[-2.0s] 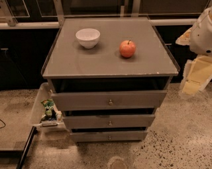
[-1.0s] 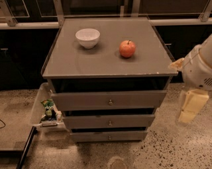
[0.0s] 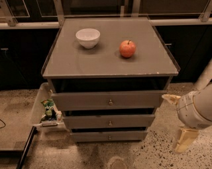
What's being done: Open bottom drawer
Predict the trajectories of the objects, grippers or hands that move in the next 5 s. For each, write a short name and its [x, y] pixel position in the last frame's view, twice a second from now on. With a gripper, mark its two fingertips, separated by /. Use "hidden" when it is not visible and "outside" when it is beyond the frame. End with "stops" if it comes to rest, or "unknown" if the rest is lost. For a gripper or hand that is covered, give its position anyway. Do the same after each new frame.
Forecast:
robot gripper: [162, 96]/[177, 152] [160, 100]/[170, 151] [157, 103]/[164, 150] [154, 106]/[159, 149] [151, 110]/[155, 150] [144, 118]/[150, 156] [139, 124]/[146, 160] [138, 127]/[144, 161] [137, 128]/[142, 160] [135, 128]/[139, 159] [132, 128]/[136, 158]

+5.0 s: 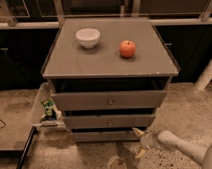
robot gripper: [132, 128]/[136, 158] [131, 128]/[134, 157] [130, 128]/[132, 155] [129, 128]/[132, 153] [129, 128]/[131, 152] [129, 128]/[131, 151] [130, 128]/[131, 151] [129, 128]/[129, 145] [128, 129]/[128, 139] [128, 131]/[127, 140] [128, 132]/[128, 141]

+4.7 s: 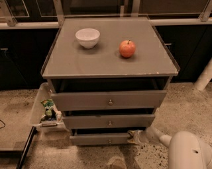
gray wooden drawer with brass knob: [109, 137] [109, 137] [109, 137] [109, 138] [109, 138] [109, 139] [109, 139] [109, 139] [109, 140] [109, 141] [109, 143]
robot gripper: [128, 131]/[127, 141] [128, 132]/[128, 141] [128, 132]/[128, 142] [129, 133]/[129, 142] [129, 134]/[129, 144] [130, 135]/[129, 144] [130, 134]/[130, 145] [130, 133]/[130, 146] [130, 136]/[131, 147] [132, 139]/[132, 149] [134, 143]/[135, 152]

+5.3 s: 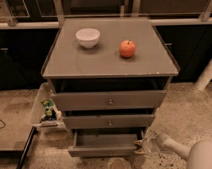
robot gripper: [134, 143]/[134, 152] [134, 143]/[134, 152] [132, 142]/[133, 157] [132, 139]/[136, 163] [132, 143]/[133, 159] [133, 147]/[133, 157] [133, 148]/[133, 157] [133, 147]/[134, 159] [134, 145]/[137, 163] [134, 143]/[140, 167] [136, 146]/[142, 168]

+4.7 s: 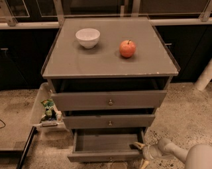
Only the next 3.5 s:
robot gripper: [134, 143]/[140, 168] [137, 148]/[142, 168] [139, 154]/[144, 168] [139, 155]/[141, 165] [139, 155]/[141, 165] [139, 155]/[143, 167] [139, 153]/[146, 168] [139, 150]/[147, 168]

